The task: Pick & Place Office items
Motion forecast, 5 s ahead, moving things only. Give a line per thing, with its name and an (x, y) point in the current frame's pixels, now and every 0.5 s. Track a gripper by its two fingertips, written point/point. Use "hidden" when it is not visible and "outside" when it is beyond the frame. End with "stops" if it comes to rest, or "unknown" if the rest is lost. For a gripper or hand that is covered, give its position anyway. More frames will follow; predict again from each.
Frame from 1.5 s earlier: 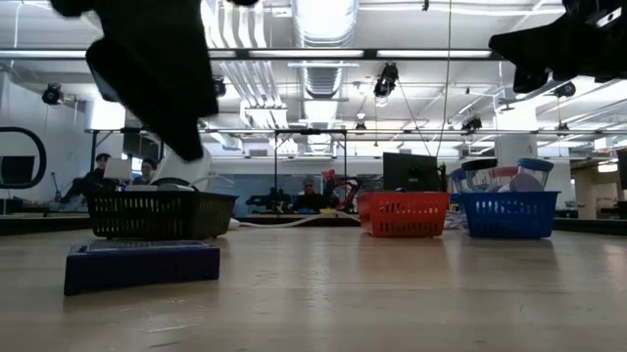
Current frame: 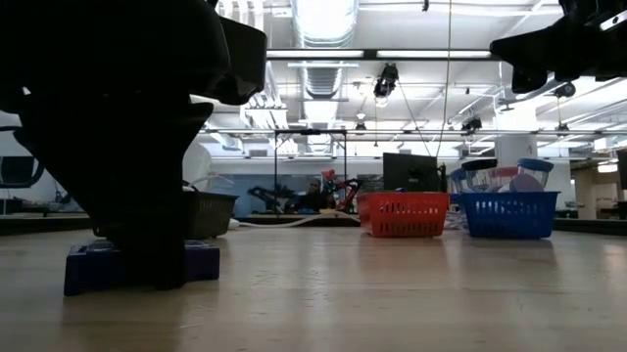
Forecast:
flat dark blue box: (143, 267) (158, 214) (172, 161) (184, 110) (186, 65) (185, 59) (185, 74) (226, 42) (322, 42) (407, 135) (406, 191)
robot's left gripper: (162, 280)/(173, 316) (163, 289)/(168, 315) (161, 269)/(160, 282) (231, 84)/(228, 69) outside (200, 69)/(193, 56) (197, 78)/(188, 66) (224, 51)/(222, 36) (319, 26)/(325, 12) (407, 124)/(417, 119) (411, 178)/(422, 176)
robot's right gripper: (491, 47)/(491, 47) (491, 48)/(491, 48) (491, 53)/(491, 53) (493, 51)/(493, 51) (528, 1)/(528, 1) outside outside outside (502, 17)/(502, 17) (502, 27)/(502, 27) (502, 27)/(502, 27)

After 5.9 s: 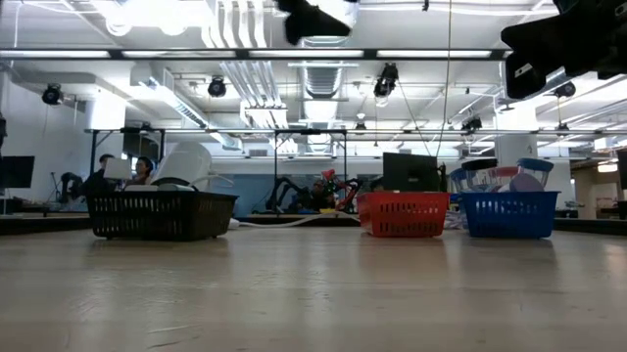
robot's left gripper: (361, 36)/(369, 4) (235, 23)/(235, 21) (193, 60)/(193, 60) (179, 68)/(179, 68) (177, 75)/(177, 75) (176, 75)/(175, 74) (176, 72)/(175, 71) (175, 75)/(175, 75) stops
robot's right gripper: (503, 35)/(503, 35) (504, 36)/(504, 37) (503, 26)/(503, 26) (502, 30)/(502, 30) (496, 62)/(496, 62) (473, 56)/(473, 56) (537, 7)/(536, 7) outside outside outside outside

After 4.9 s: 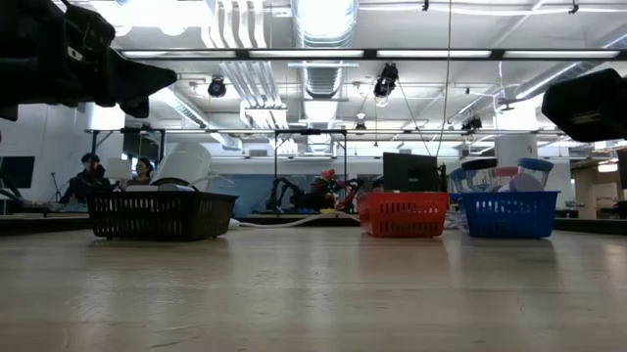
white plug adapter: hidden hidden hidden hidden hidden hidden (508, 47) (415, 44) (301, 94) (218, 158) (207, 187)
robot's left gripper: (175, 76)/(175, 76) (176, 78)/(175, 78) (176, 78)/(175, 77) (176, 74)/(176, 74) (177, 74)/(176, 73) (177, 73)/(176, 72) (177, 73)/(177, 72) (177, 57)/(177, 57) stops
robot's right gripper: outside outside outside (603, 55)/(566, 69) outside (519, 27)/(507, 40) (517, 40)/(506, 53) (455, 24)/(450, 35) (294, 83)/(297, 89) (214, 151)/(220, 154) (208, 164)/(219, 168)

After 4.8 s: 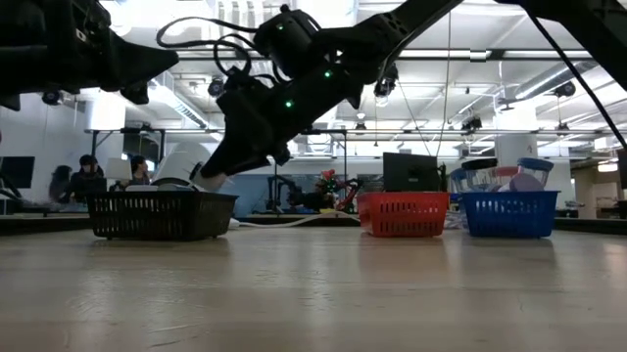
white plug adapter: (209, 178) (206, 200) stops
robot's left gripper: (177, 57)/(177, 57) (177, 58)/(177, 57) (170, 56)/(169, 56) (170, 59)/(170, 59) (170, 64)/(170, 64) (171, 70)/(170, 70) stops
robot's right gripper: (206, 162)/(213, 165) (212, 142)/(223, 148) outside outside (500, 30)/(500, 30) (490, 59)/(490, 59) stops

